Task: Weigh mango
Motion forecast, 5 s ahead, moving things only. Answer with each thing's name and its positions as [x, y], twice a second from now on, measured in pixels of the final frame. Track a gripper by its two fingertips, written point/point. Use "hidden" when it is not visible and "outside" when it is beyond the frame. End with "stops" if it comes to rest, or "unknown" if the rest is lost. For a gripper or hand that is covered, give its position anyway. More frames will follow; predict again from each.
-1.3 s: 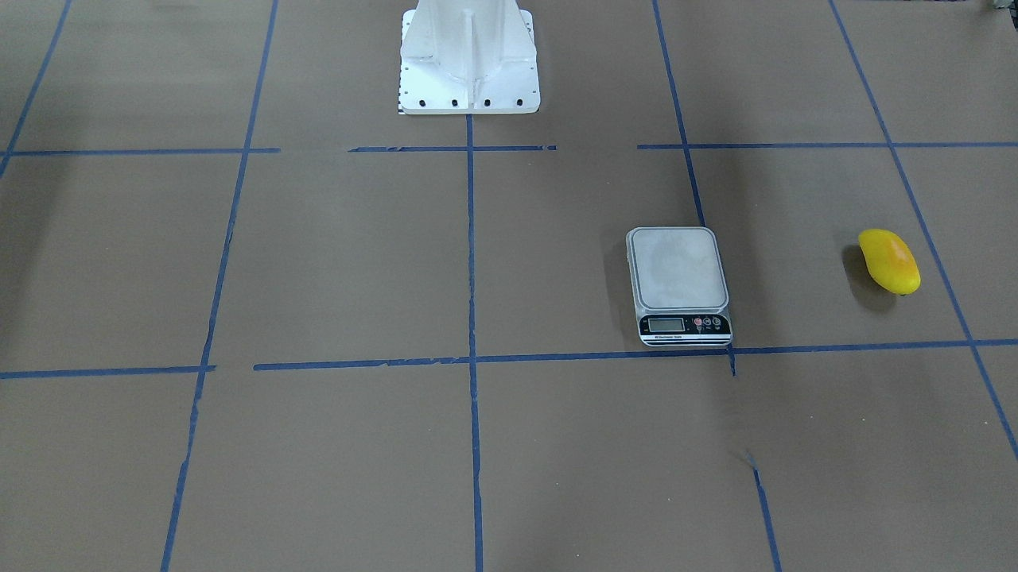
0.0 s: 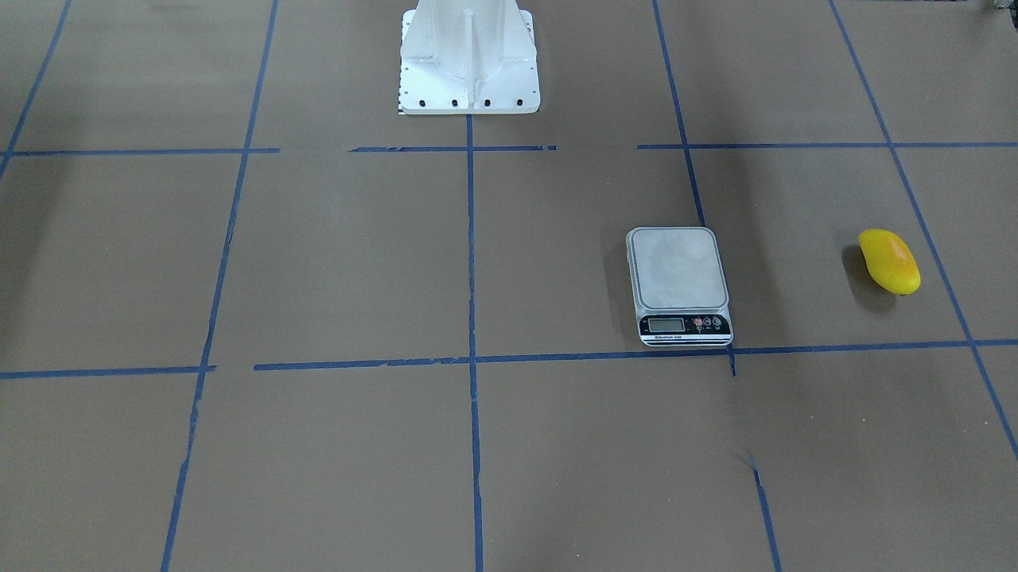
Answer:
yellow mango: [889, 261] [887, 261] [884, 261] [881, 261] [827, 254] [774, 249] [736, 256] [699, 262] [690, 264] stops
robot's left gripper: outside [1016, 238]/[963, 232] [938, 256]/[888, 256] [899, 267]/[852, 266] [861, 260]/[826, 259] [735, 262]/[700, 262] [692, 270]/[656, 271] [696, 271]/[661, 273] [726, 270]/[672, 271] [938, 263]/[869, 255] outside

